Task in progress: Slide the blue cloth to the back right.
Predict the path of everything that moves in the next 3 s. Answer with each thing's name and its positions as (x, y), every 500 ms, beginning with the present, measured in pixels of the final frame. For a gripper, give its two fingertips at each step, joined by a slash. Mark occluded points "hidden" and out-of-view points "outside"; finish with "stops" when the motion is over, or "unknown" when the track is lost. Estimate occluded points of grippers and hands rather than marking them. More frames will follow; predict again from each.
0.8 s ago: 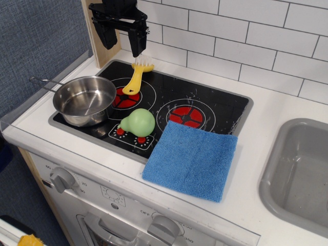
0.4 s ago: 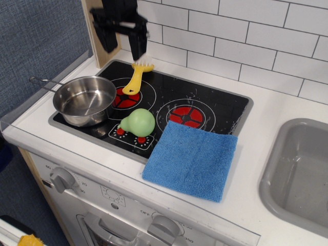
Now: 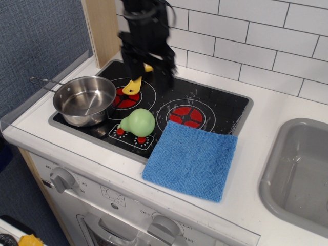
blue cloth: (191, 160) (191, 160) (195, 151) (207, 129) (219, 107) stops
black robot gripper: (134, 80)/(164, 89) (157, 119)/(182, 140) (176, 134)/(198, 162) (190, 116)/(213, 138) (204, 97)/(227, 114) stops

